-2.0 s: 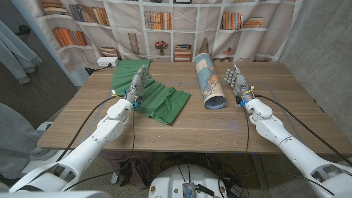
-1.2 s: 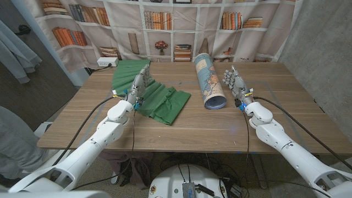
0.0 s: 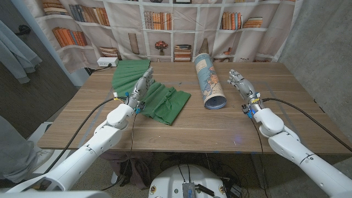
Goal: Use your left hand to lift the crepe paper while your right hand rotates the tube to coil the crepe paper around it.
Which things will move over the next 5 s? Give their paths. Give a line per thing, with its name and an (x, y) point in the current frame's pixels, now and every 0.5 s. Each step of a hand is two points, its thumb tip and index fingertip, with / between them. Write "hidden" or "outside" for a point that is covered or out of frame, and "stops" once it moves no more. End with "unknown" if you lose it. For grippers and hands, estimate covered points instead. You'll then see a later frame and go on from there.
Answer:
left robot hand: (151, 74)/(152, 67) (152, 76)/(154, 70) (153, 77)/(155, 70) (154, 78)/(157, 70) (155, 78)/(158, 72) (156, 79)/(159, 72) (157, 80)/(160, 73) stops
right robot hand: (229, 74)/(232, 70) (225, 78)/(231, 71) (223, 85)/(230, 73) (218, 94)/(227, 78) (218, 100)/(226, 80) (219, 102)/(225, 82) (217, 103)/(224, 84) (216, 105)/(223, 86) (212, 105)/(220, 87) (213, 103)/(218, 86) (218, 101)/(221, 85)

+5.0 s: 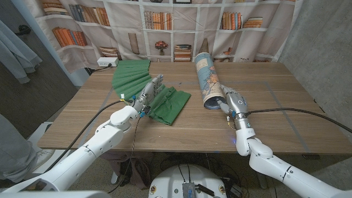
map-printed tube: (210, 80) (210, 80) (209, 81) (208, 82) (205, 84) (203, 85) (209, 82) (212, 79) (213, 76) (213, 73) (213, 72)
right robot hand: (218, 101)/(221, 85) (217, 101)/(220, 85) (216, 100)/(218, 85) (217, 98)/(216, 87) (221, 98)/(220, 87) (228, 98)/(227, 87) (232, 96)/(236, 89) (236, 94)/(240, 90) (238, 91)/(237, 96) (241, 90)/(235, 98) (242, 89)/(235, 98)

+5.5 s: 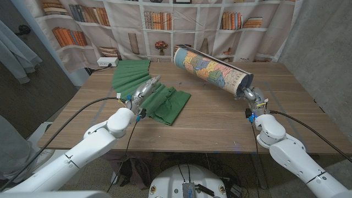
left robot hand: (156, 85)/(160, 76) (163, 85)/(160, 80) (168, 88)/(160, 82) (170, 92)/(161, 82) (170, 95)/(160, 82) (171, 99)/(162, 83) (171, 102)/(164, 85) (172, 104)/(165, 86) (171, 105)/(167, 87) (171, 105)/(169, 88) (173, 106)/(171, 88)

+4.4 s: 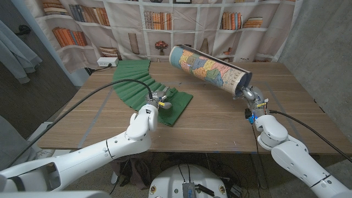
map-printed tube: (211, 70) (211, 70) (212, 70) (214, 69) (214, 68) (215, 68) (215, 67) (215, 67) stops
left robot hand: (171, 105)/(168, 87) (173, 106)/(170, 88) (174, 105)/(172, 87) (174, 103)/(174, 86) (172, 101)/(173, 89) (170, 98)/(171, 90) (168, 97)/(169, 88) (164, 94)/(167, 87) (159, 92)/(163, 84) (154, 88)/(157, 81) (148, 83)/(152, 76)
right robot hand: (243, 88)/(234, 98) (243, 88)/(235, 98) (245, 88)/(236, 98) (246, 88)/(237, 98) (247, 88)/(237, 98) (247, 87)/(238, 97) stops

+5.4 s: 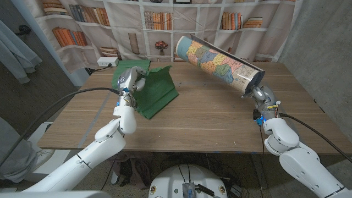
map-printed tube: (219, 65) (222, 66) (224, 69) (225, 71) (225, 74) (226, 80) (227, 81) (222, 83) (212, 87) (207, 91) (205, 93)
green crepe paper: (145, 87) (144, 86) (142, 85) (141, 84) (141, 83) (141, 81) (142, 80) (142, 79) (142, 78) (144, 77) (145, 75)
left robot hand: (144, 79)/(147, 73) (141, 75)/(144, 68) (138, 72)/(140, 65) (136, 69)/(138, 63) (136, 68)/(138, 62) (138, 62)/(140, 57) (140, 60)/(142, 54) (140, 59)/(142, 53) (141, 56)/(143, 51) (143, 54)/(145, 48) (146, 51)/(150, 45)
right robot hand: (252, 87)/(243, 97) (256, 89)/(245, 98) (259, 91)/(248, 100) (262, 93)/(251, 102) (264, 95)/(254, 105) (269, 98)/(259, 108) (272, 102)/(262, 111) (268, 103)/(258, 113) (262, 103)/(252, 116) (257, 105)/(248, 117) (254, 106)/(246, 119)

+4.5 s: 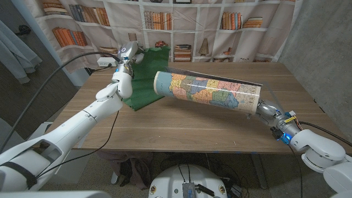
map-printed tube: (207, 91) (205, 93) (199, 95) (194, 96) (190, 97) (185, 98) (180, 100) (178, 99) (175, 98) (174, 97) (173, 97)
green crepe paper: (144, 77) (145, 75) (148, 73) (151, 71) (153, 71) (158, 69) (163, 68) (165, 68) (167, 68) (170, 68) (172, 68)
left robot hand: (143, 54)/(145, 48) (146, 51)/(150, 45) (152, 48)/(156, 43) (158, 45)/(163, 41) (163, 44)/(168, 40) (172, 42)/(177, 37) (180, 39)/(186, 35) (185, 40)/(191, 36) (190, 41)/(195, 35) (193, 40)/(198, 35) (196, 40)/(201, 35)
right robot hand: (257, 105)/(248, 117) (254, 106)/(246, 119) (248, 106)/(242, 119) (243, 107)/(237, 120) (239, 107)/(234, 120) (235, 107)/(230, 121) (231, 107)/(226, 121) (228, 107)/(223, 120) (225, 107)/(221, 120) (223, 106)/(219, 119) (222, 106)/(217, 118)

